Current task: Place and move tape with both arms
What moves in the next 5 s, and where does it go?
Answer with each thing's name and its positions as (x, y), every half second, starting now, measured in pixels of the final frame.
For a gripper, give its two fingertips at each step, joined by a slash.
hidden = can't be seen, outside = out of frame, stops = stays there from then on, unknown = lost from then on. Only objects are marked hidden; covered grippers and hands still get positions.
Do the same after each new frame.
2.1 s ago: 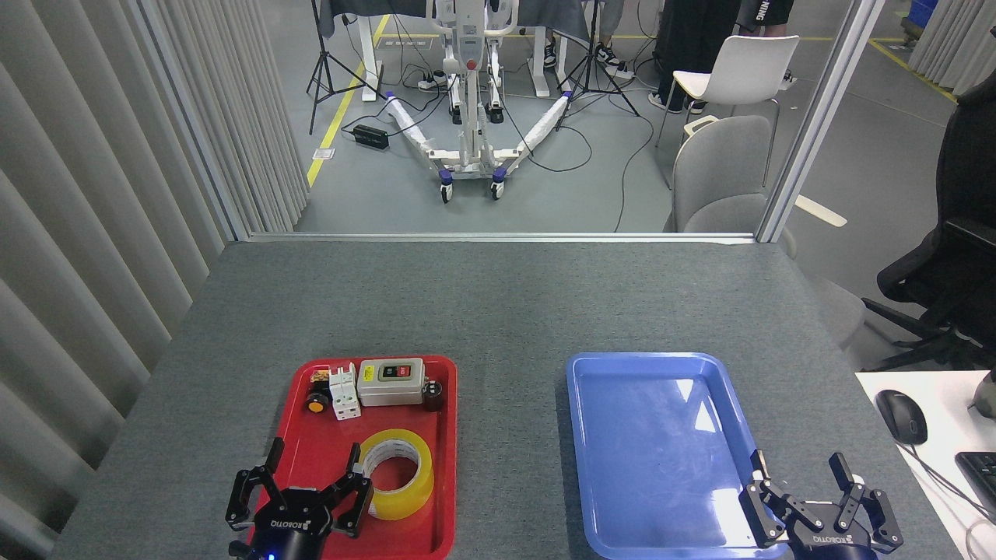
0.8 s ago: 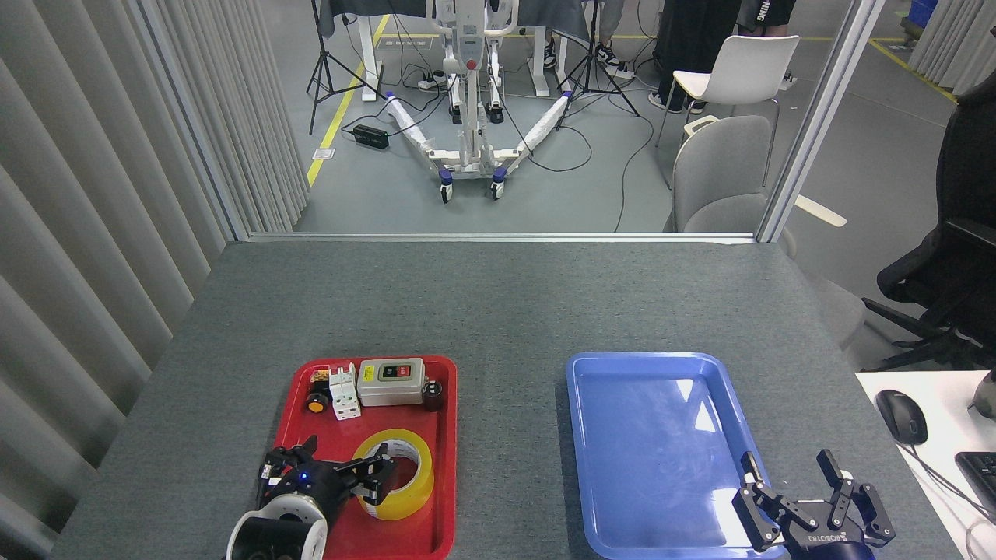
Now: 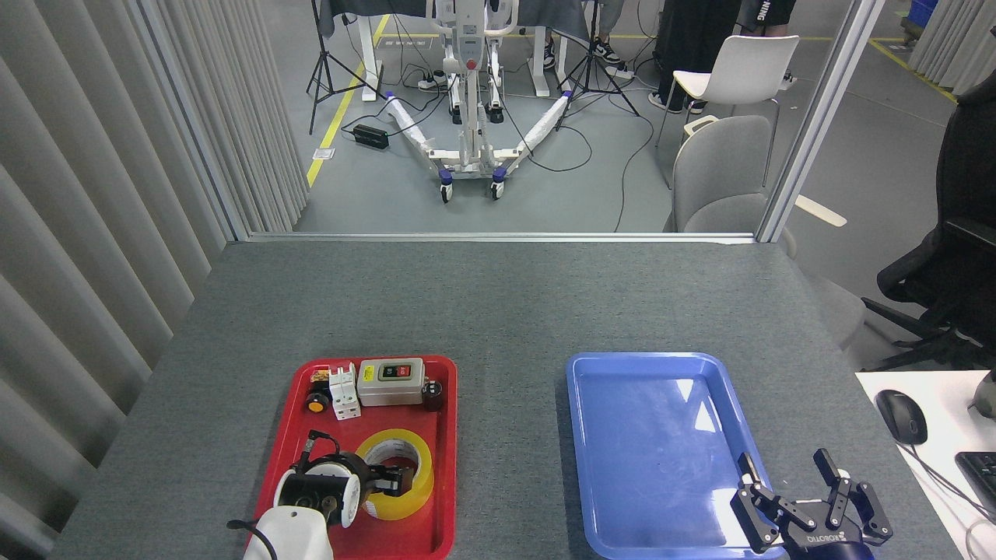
yellow tape roll: (394, 473) (394, 473) (391, 476) (399, 443) (442, 463) (501, 532) (549, 556) (549, 557) (544, 554) (534, 551) (524, 552)
robot's left gripper: (333, 464)/(393, 467) (345, 471)/(381, 473) (358, 472)/(365, 472) (376, 461)/(376, 461) (413, 418)/(413, 418) (498, 545)/(498, 545) outside outside outside outside outside
robot's right gripper: (816, 450)/(745, 455) (815, 451)/(744, 455) (817, 450)/(746, 454) (811, 450)/(741, 455) (808, 447)/(737, 452) (747, 427)/(687, 452) (672, 495)/outside (604, 508)/outside (549, 511)/outside (527, 510)/(518, 537) (523, 519)/(515, 542)

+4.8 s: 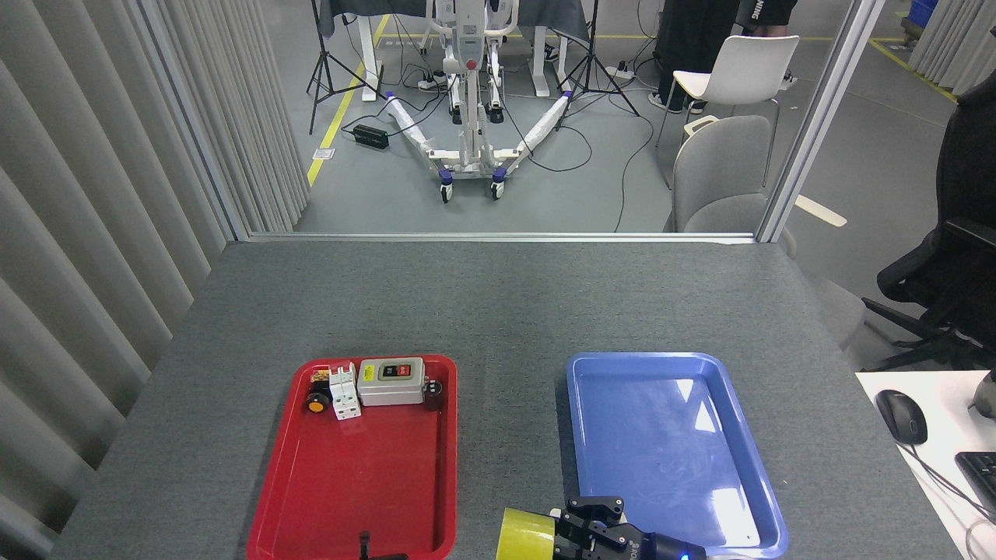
yellow tape roll: (524, 551) (522, 553) (523, 556) (593, 511) (678, 461) (697, 451) (681, 447) (670, 439) stops
robot's left gripper: outside outside (486, 552)/(488, 558) (426, 489)/(427, 490) (300, 395)/(355, 386) (297, 415)/(362, 407) (303, 412)/(369, 408) (293, 423)/(362, 426) (295, 420)/(364, 424) (294, 417)/(363, 421) (299, 410)/(367, 414)
robot's right gripper: (523, 515)/(515, 538) (522, 524)/(514, 547) (519, 525)/(511, 550) (607, 480)/(598, 499) (725, 452)/(711, 451) (732, 459)/(720, 456) (706, 455)/(696, 453) (705, 450)/(689, 446) (721, 442)/(672, 429) (746, 398)/(696, 384) (814, 386)/(747, 390)

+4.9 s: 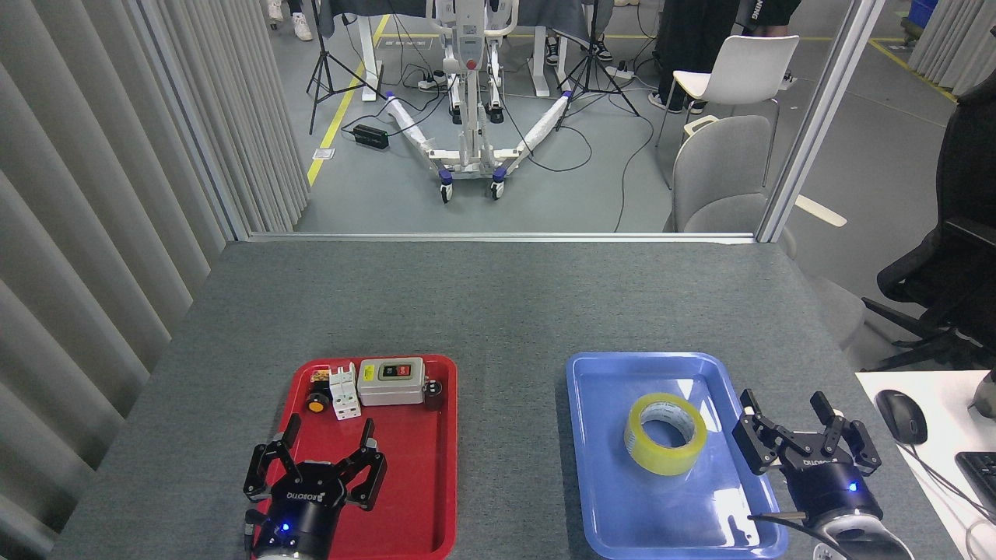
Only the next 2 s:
robot's right gripper: (812, 390)/(748, 391) (804, 416)/(735, 427) (806, 438)/(736, 442) stops

